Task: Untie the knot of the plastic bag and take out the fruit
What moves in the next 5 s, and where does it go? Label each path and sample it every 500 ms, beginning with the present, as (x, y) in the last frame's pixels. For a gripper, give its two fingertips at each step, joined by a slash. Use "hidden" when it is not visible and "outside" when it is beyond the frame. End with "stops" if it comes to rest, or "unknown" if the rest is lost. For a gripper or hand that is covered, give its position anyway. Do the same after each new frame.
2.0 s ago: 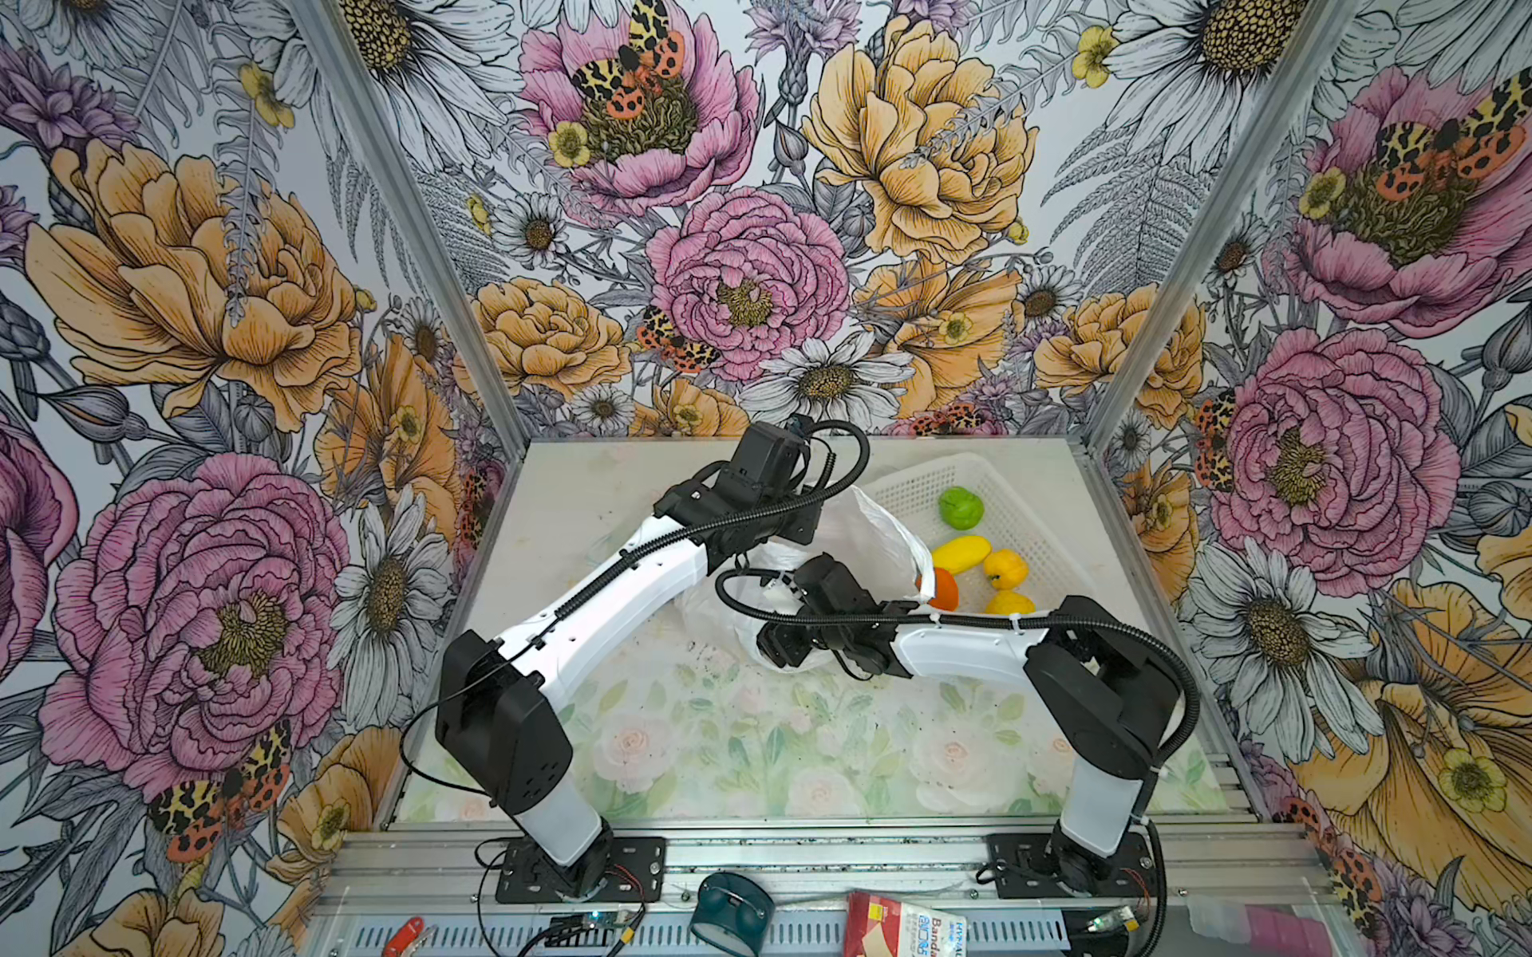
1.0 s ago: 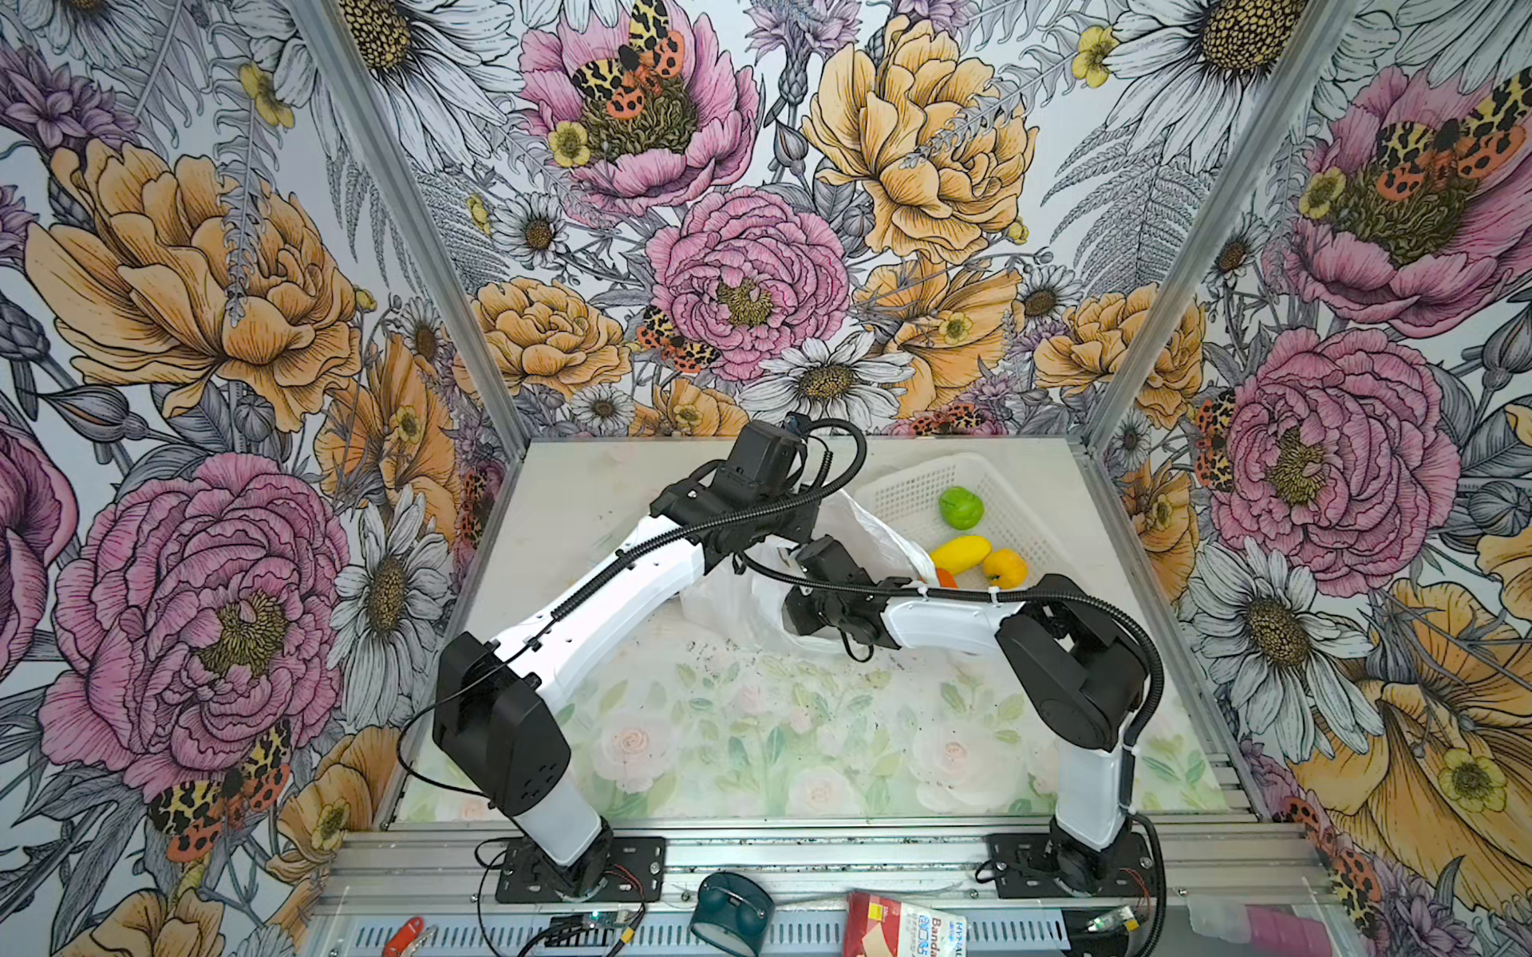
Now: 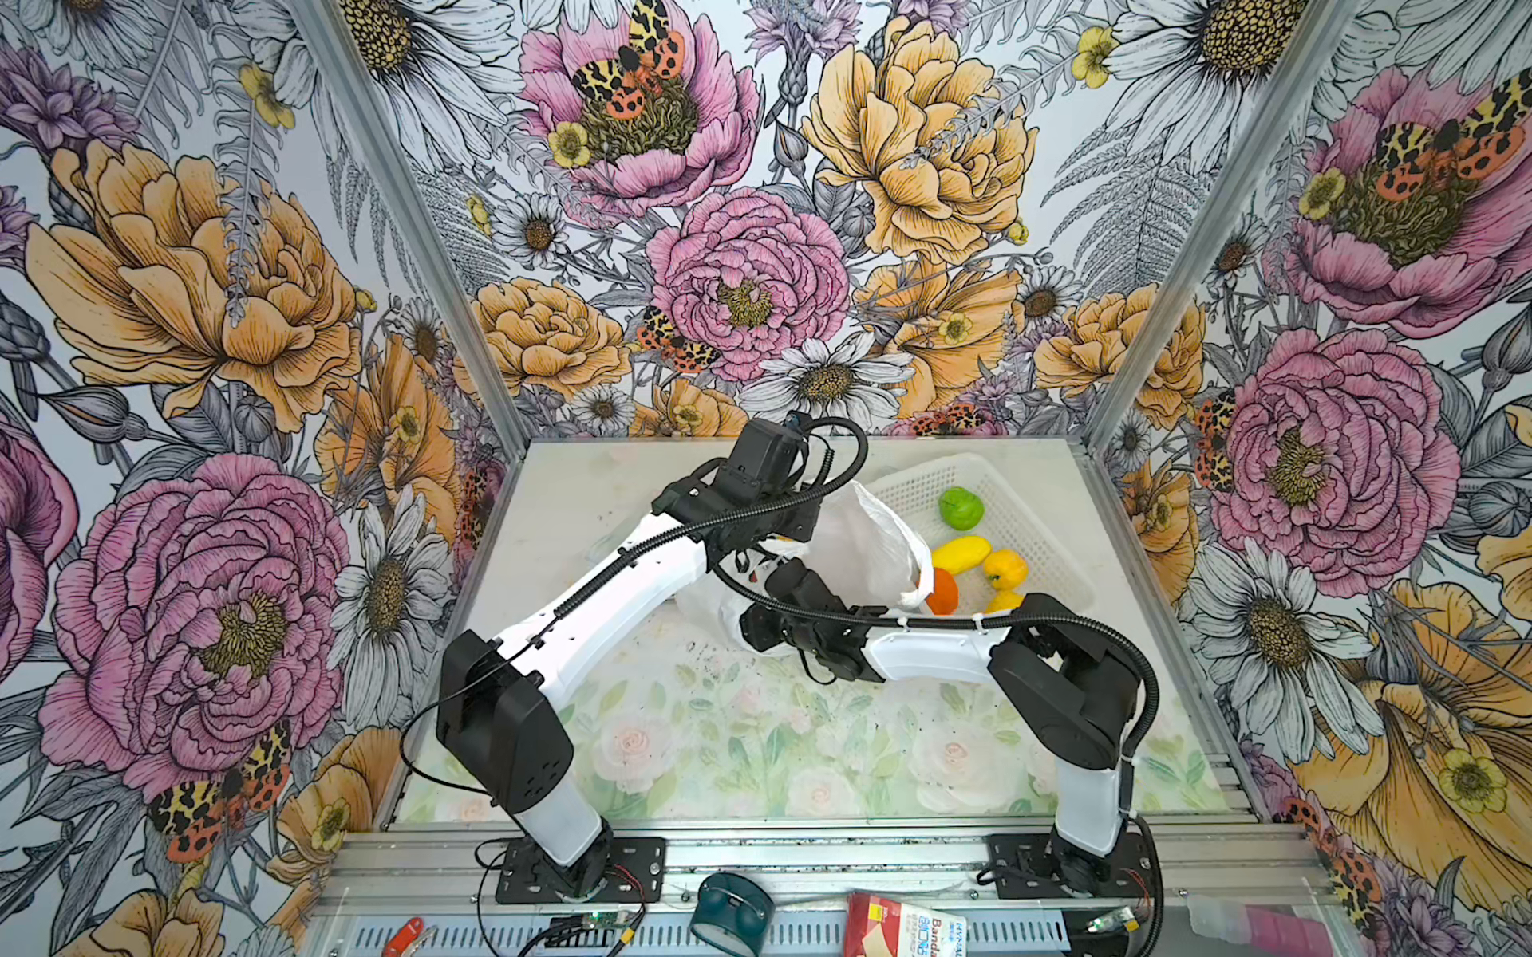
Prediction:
robot's left gripper: (805, 500)/(807, 500) (815, 546)/(817, 547) (763, 551)/(764, 551) (767, 553)/(768, 553) stops
robot's right gripper: (730, 609)/(768, 594) (750, 610)/(788, 597) (773, 603)/(808, 590) (744, 581)/(787, 567) (756, 587)/(780, 579) (781, 600)/(805, 590) (799, 604)/(824, 591) (813, 594)/(837, 582) stops

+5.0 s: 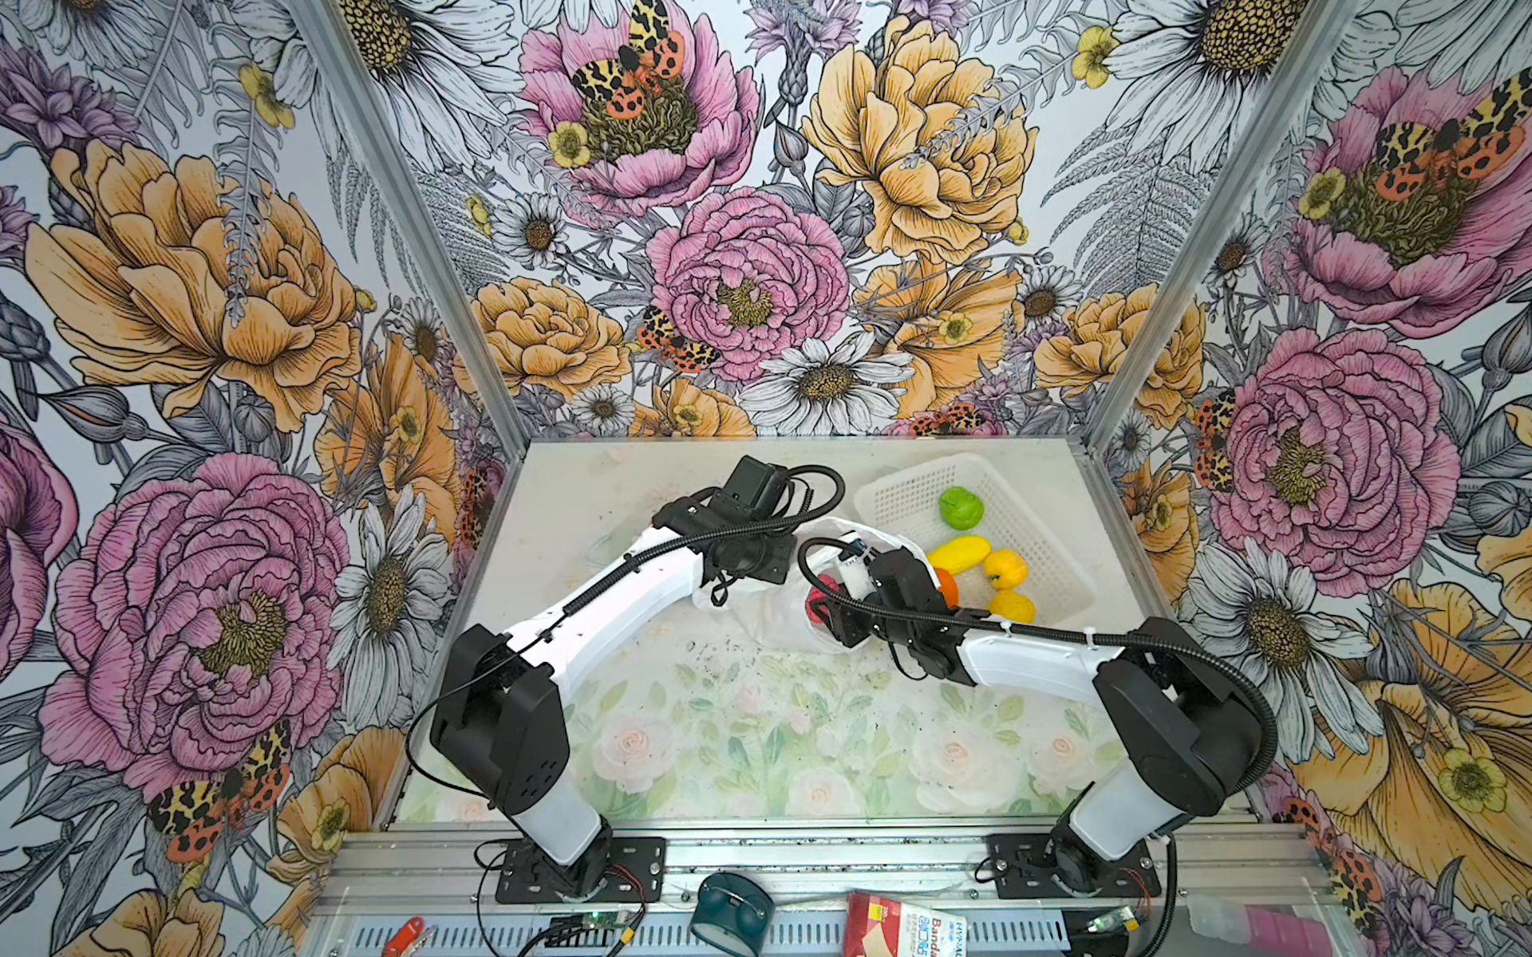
white plastic bag: (809, 581) (810, 581) (811, 581) (811, 581) (809, 579) (818, 572) (828, 565) (826, 562) (824, 564) (818, 560) (806, 547)
red apple: (828, 601) (835, 599) (842, 598) (841, 596) (837, 592) (865, 593) (893, 593) (880, 591) (880, 592) (881, 593) hidden
robot's right gripper: (814, 603)/(836, 591) (817, 609)/(836, 595) (816, 594)/(845, 580) (818, 599)/(852, 583) (820, 596)/(842, 585) (838, 610)/(858, 596) (866, 592)/(890, 583) (853, 590)/(875, 579) (843, 592)/(880, 576) (857, 583)/(877, 577) (835, 565)/(875, 557)

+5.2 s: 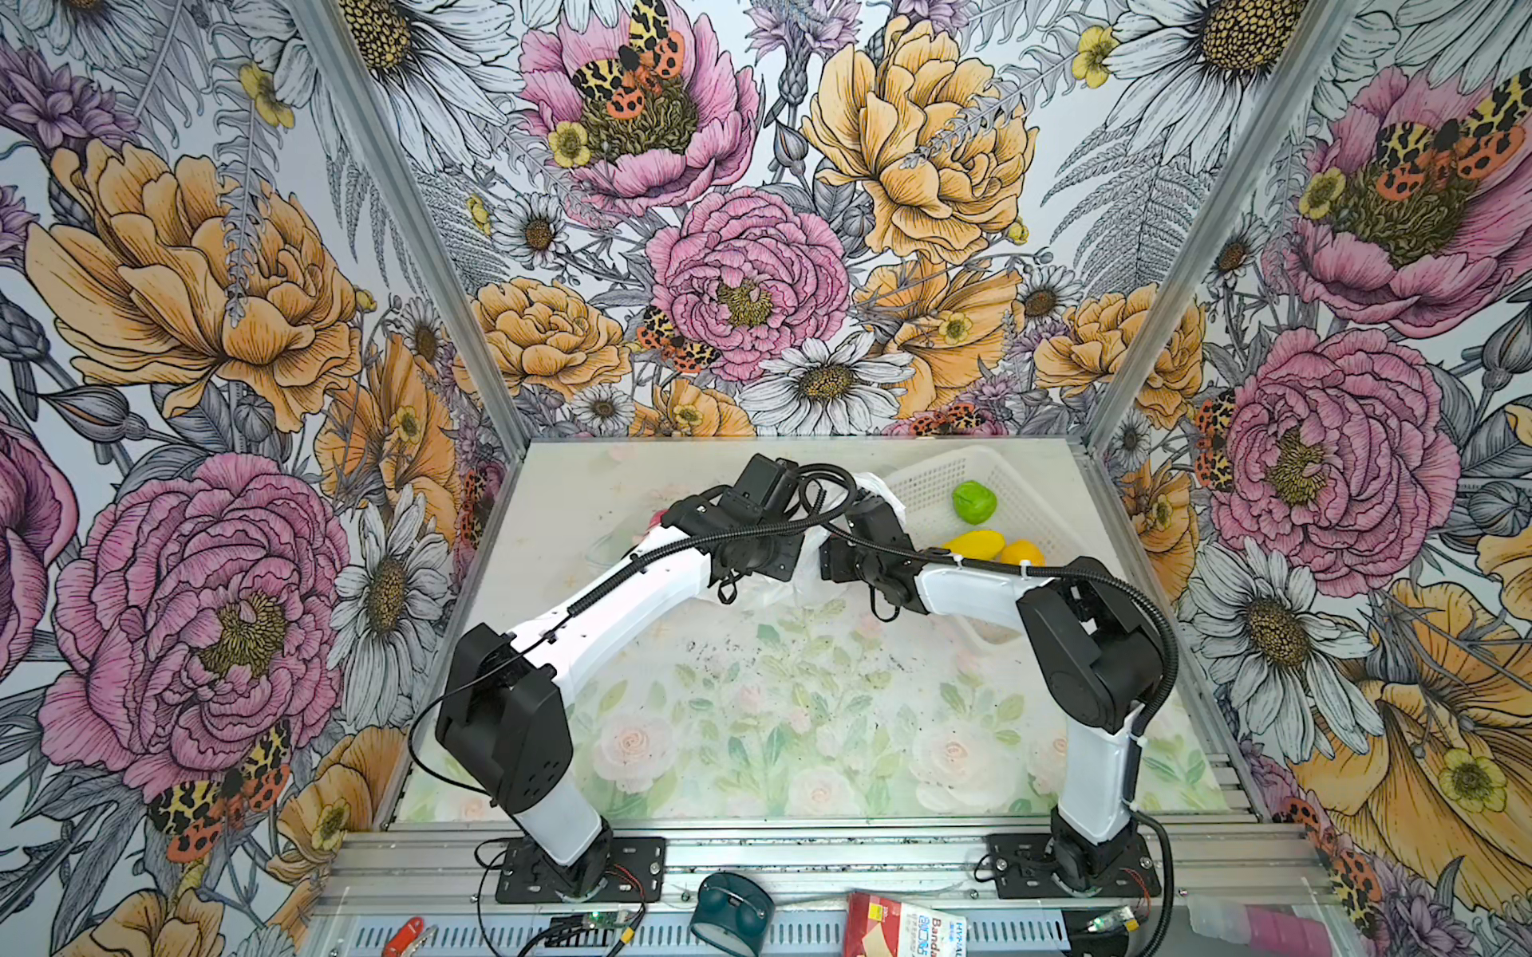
white plastic bag: (800, 541) (792, 542) (786, 545) (795, 558) (807, 572) stops
robot's left gripper: (777, 550)/(778, 551) (775, 543)/(776, 544) (775, 454)/(777, 455) (779, 506)/(781, 507) (791, 506)/(792, 507) stops
robot's right gripper: (822, 549)/(863, 544) (819, 553)/(847, 555) (817, 568)/(845, 566) (787, 625)/(810, 601) (835, 625)/(852, 608) (860, 606)/(868, 601) (825, 572)/(858, 562) (794, 590)/(827, 577) (808, 566)/(852, 558) (814, 566)/(852, 561) (828, 568)/(857, 564)

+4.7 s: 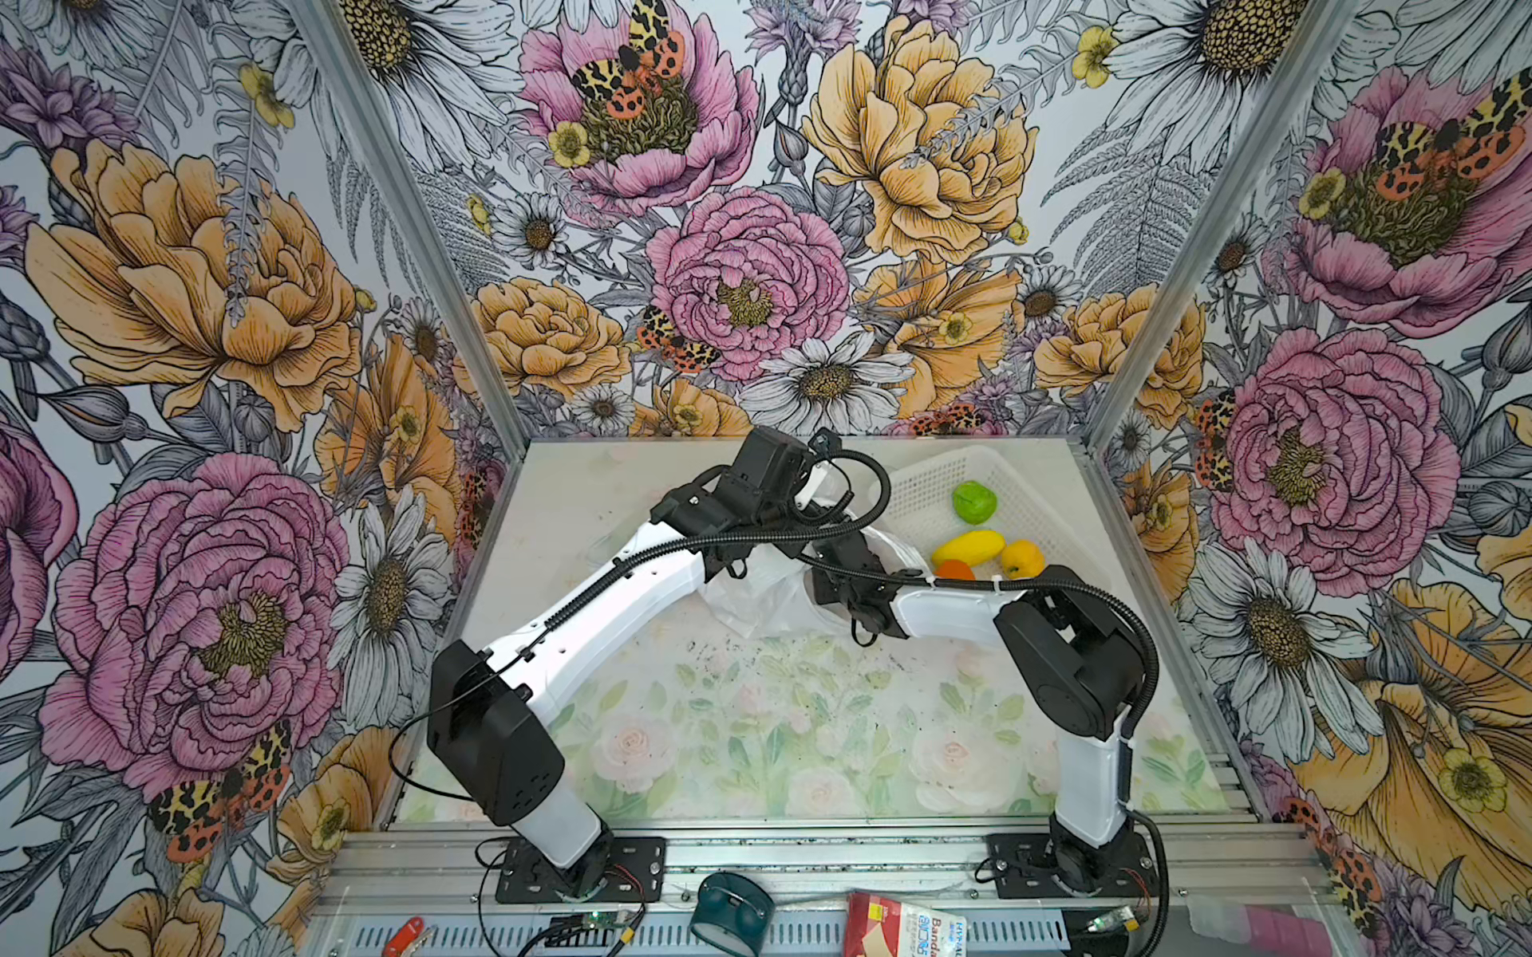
white plastic bag: (804, 572) (811, 572) (823, 577) (824, 587) (828, 590) (826, 584) (821, 575) (821, 574) (821, 576) (785, 526) (785, 519)
red apple: hidden (859, 565) (874, 577) (879, 591) (923, 592) (898, 601) (1008, 576) hidden hidden (996, 610) (996, 610)
yellow mango: hidden hidden (823, 586) (844, 604) (852, 612) hidden hidden hidden hidden hidden hidden
yellow-orange fruit: hidden hidden (826, 560) (848, 583) (852, 592) (852, 596) (828, 582) (826, 581) (826, 581) hidden hidden
robot's left gripper: (804, 506)/(806, 507) (802, 501)/(803, 502) (803, 504)/(805, 506) (797, 499)/(798, 500) (786, 494)/(787, 495) (771, 488)/(772, 488) (752, 479)/(753, 480) (755, 480)/(757, 481) (758, 482)/(760, 482) (732, 420)/(734, 420) (780, 472)/(782, 472)
robot's right gripper: (818, 566)/(847, 562) (836, 561)/(865, 557) (857, 572)/(886, 566) (858, 594)/(880, 579) (925, 594)/(947, 577) (885, 602)/(908, 588) (999, 568)/(1031, 569) (988, 587)/(1019, 595) (989, 578)/(1036, 591) (960, 579)/(991, 572) (874, 658)/(889, 627)

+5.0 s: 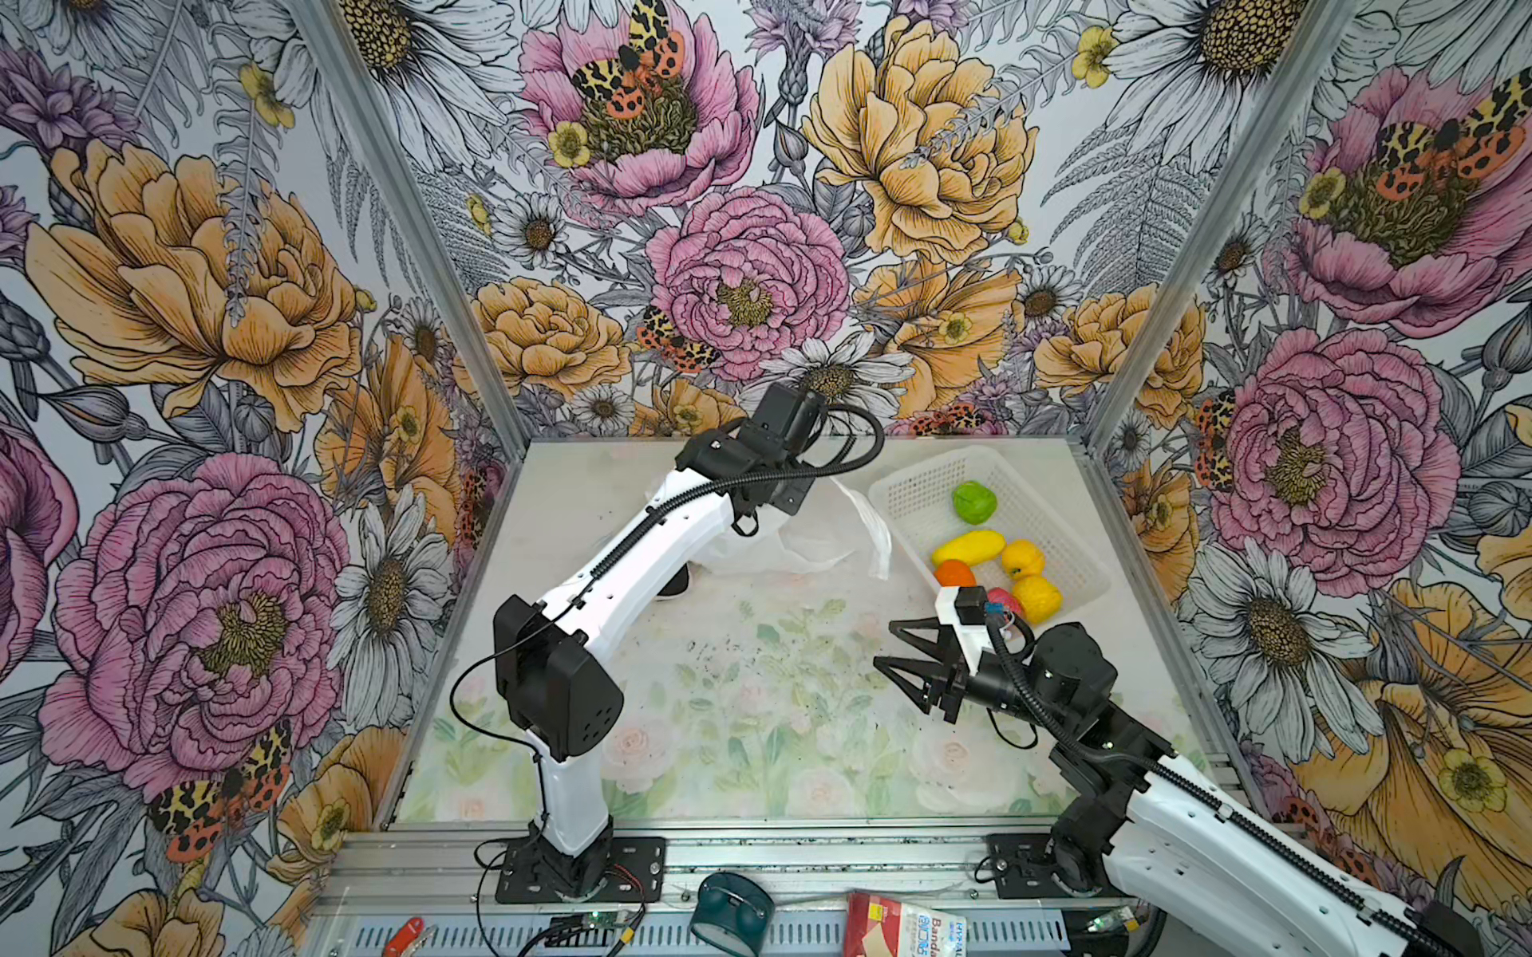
white plastic bag: (785, 519) (792, 581) (780, 574) (778, 580) (786, 586) (793, 586) (797, 590) stops
robot's left gripper: (780, 472)/(782, 473) (792, 553)/(793, 554) (773, 568)/(774, 569) (771, 561)/(773, 562) (773, 553)/(775, 554) (782, 551)/(783, 552) (774, 545)/(775, 546) (780, 548)/(781, 549) (801, 562)/(802, 563) (821, 578)/(822, 579) (828, 584)/(830, 585)
robot's right gripper: (874, 658)/(889, 627) (826, 670)/(838, 644) (812, 618)/(820, 610) (827, 598)/(835, 593) (731, 668)/(744, 646) (784, 610)/(795, 603) (774, 646)/(789, 631) (802, 592)/(807, 590) (775, 593)/(798, 599) (745, 567)/(770, 580) (754, 563)/(772, 575)

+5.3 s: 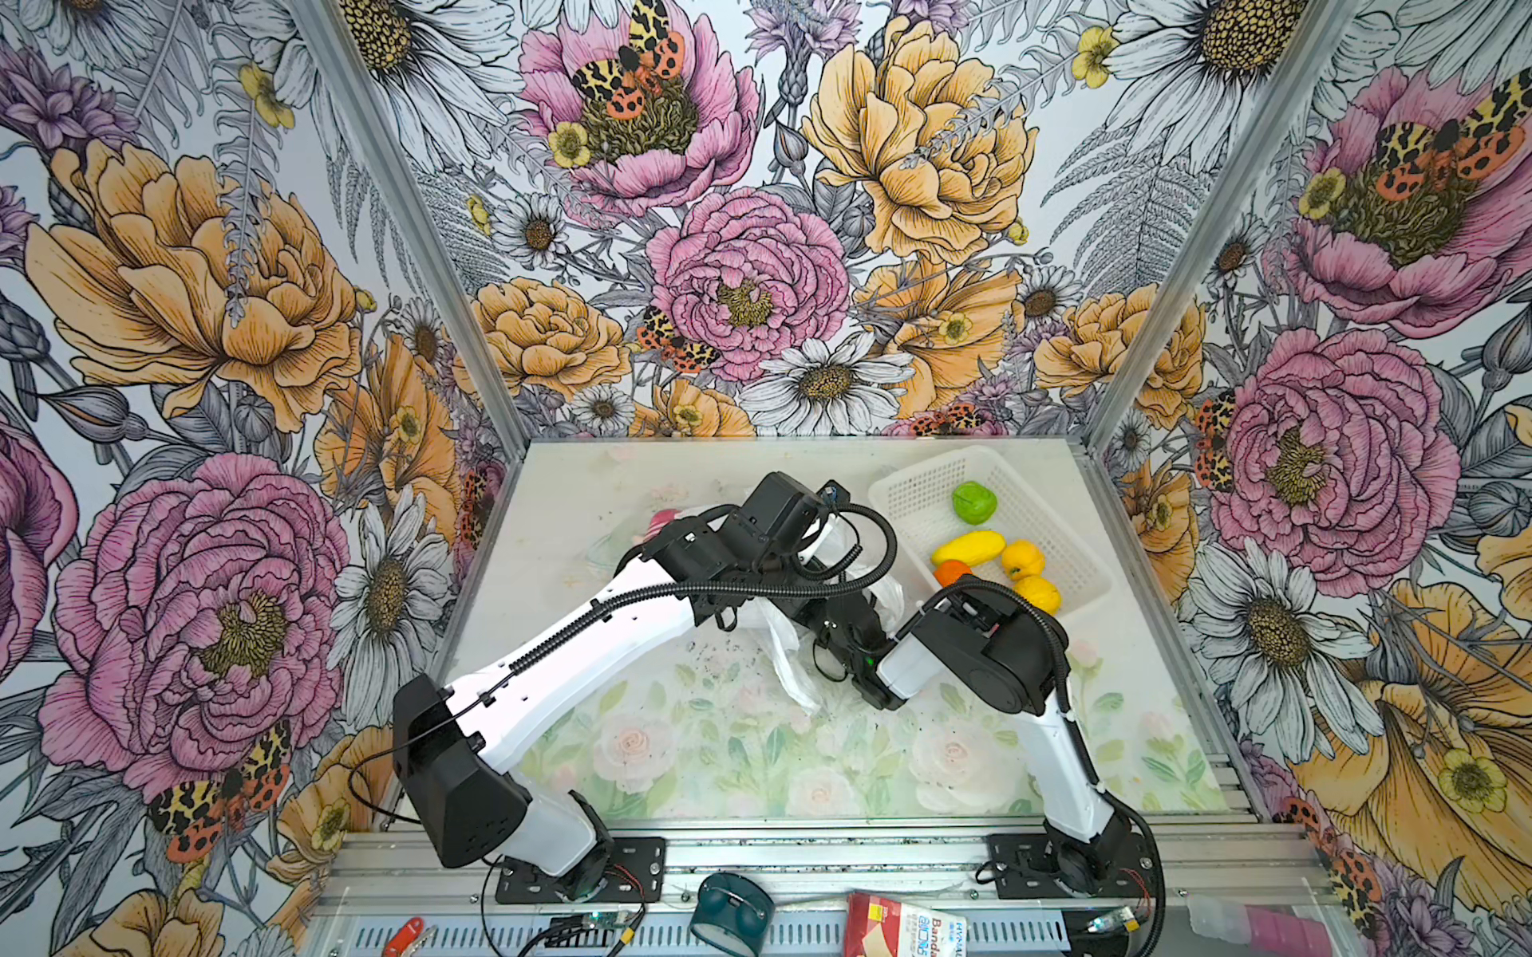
yellow mango: hidden hidden hidden hidden (802, 591) (807, 586) (880, 587) (938, 585) (934, 568) (931, 550) (929, 536)
robot's left gripper: (803, 566)/(805, 567) (797, 565)/(798, 567) (856, 545)/(857, 546) (803, 573)/(804, 575) (788, 547)/(790, 549) stops
robot's right gripper: (784, 571)/(792, 576) (799, 579)/(810, 585) (769, 553)/(790, 568) (789, 554)/(795, 561) (798, 575)/(804, 580) (805, 563)/(810, 564) (822, 563)/(829, 560) (959, 561)/(971, 558) (961, 530)/(975, 533) (932, 505)/(976, 517) (964, 504)/(1000, 507)

